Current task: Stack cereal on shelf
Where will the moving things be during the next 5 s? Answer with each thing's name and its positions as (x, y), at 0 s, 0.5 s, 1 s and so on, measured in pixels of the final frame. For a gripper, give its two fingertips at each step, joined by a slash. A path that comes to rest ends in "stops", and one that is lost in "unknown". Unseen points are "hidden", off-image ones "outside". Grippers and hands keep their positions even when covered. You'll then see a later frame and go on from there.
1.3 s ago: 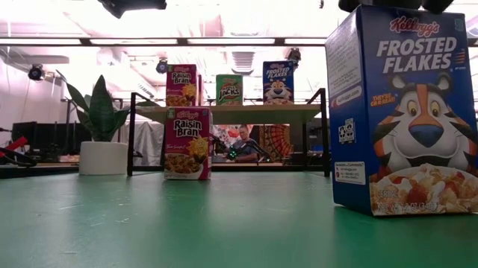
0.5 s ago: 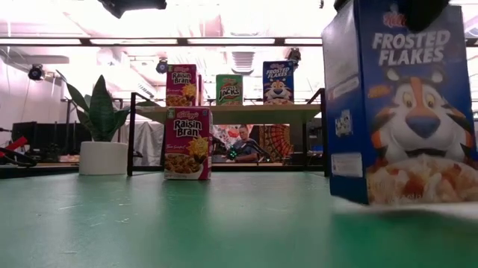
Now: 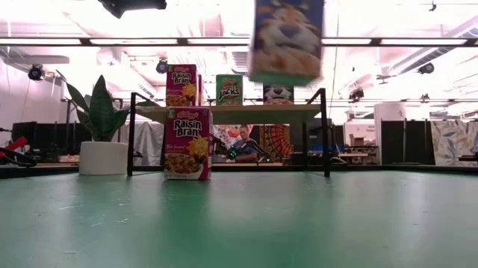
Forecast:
blue Frosted Flakes box: (288, 25) (284, 41) (281, 57) (278, 72) (277, 73) (277, 75) stops
robot's right gripper: outside (267, 15)/(268, 22) (279, 46)/(279, 51) (278, 50)/(279, 55) (278, 51)/(279, 55) (277, 57)/(278, 61) (275, 56)/(277, 60) (275, 56)/(277, 60) (275, 55)/(277, 61) (274, 43)/(276, 49) (271, 27)/(272, 33)

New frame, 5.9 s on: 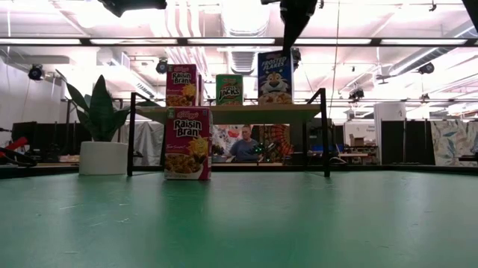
robot's left gripper: (165, 5)/(164, 1) (165, 5)/(164, 1) (166, 5)/(165, 1) (166, 5)/(165, 1) (175, 1)/outside (205, 7)/(206, 5) (229, 33)/(229, 33) (244, 57)/(244, 57) (257, 72)/(257, 72) stops
robot's right gripper: (283, 53)/(283, 53) (289, 54)/(289, 54) (290, 54)/(290, 54) (290, 53)/(290, 53) (305, 30)/(305, 30) (299, 26)/(299, 26) (301, 44)/(301, 44) (304, 70)/(304, 70) (300, 73)/(300, 73) (296, 69)/(296, 69) (296, 69)/(296, 69)

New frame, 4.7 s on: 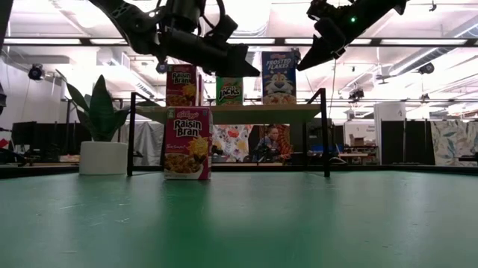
robot's left gripper: (258, 72)/(258, 72) (260, 74)/(260, 74) (260, 73)/(260, 73) (260, 72)/(260, 72) (257, 72)/(257, 72) (246, 25)/(246, 25) outside outside stops
robot's right gripper: (296, 69)/(296, 69) (296, 69)/(296, 69) (296, 68)/(296, 68) (296, 69)/(296, 69) (299, 67)/(299, 67) (307, 33)/(307, 34) outside outside outside outside outside

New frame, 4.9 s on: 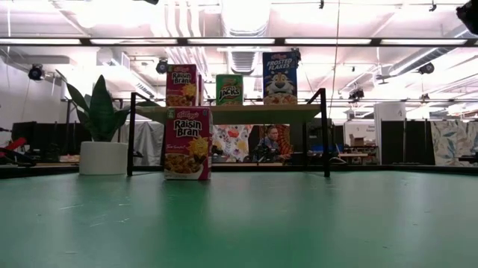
green Apple Jacks box: hidden hidden hidden hidden (223, 41) (226, 59) (230, 74) (235, 79) stops
robot's right gripper: outside outside outside outside (222, 10)/(227, 16) (232, 46)/(236, 46) (231, 64)/(233, 63) (229, 63)/(234, 61) (223, 59)/(228, 57) (224, 45)/(228, 44) outside

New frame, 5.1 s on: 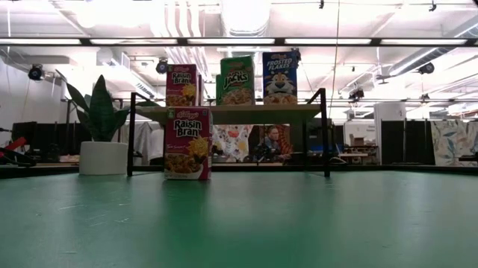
green Apple Jacks box: (238, 80) (238, 81) (238, 81) (238, 81) (238, 81) (238, 81) (235, 81) (231, 81) (228, 82) stops
robot's left gripper: outside outside outside (238, 37)/(236, 34) (247, 60)/(245, 57) (246, 68)/(244, 65) (243, 67)/(242, 65) (234, 69)/(233, 66) (236, 70)/(235, 67) stops
robot's right gripper: outside outside outside outside outside stops

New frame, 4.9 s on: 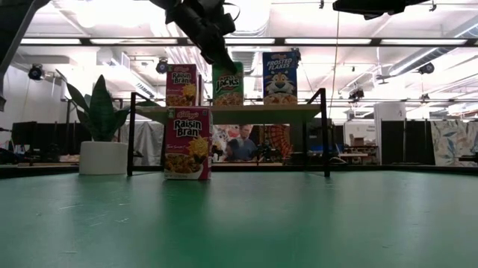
robot's left gripper: (236, 73)/(236, 70) (237, 71)/(236, 68) (233, 43)/(233, 36) (211, 49)/(205, 39) (179, 69)/(173, 63) (195, 92)/(192, 92) (195, 104)/(190, 106) (194, 114)/(190, 117) stops

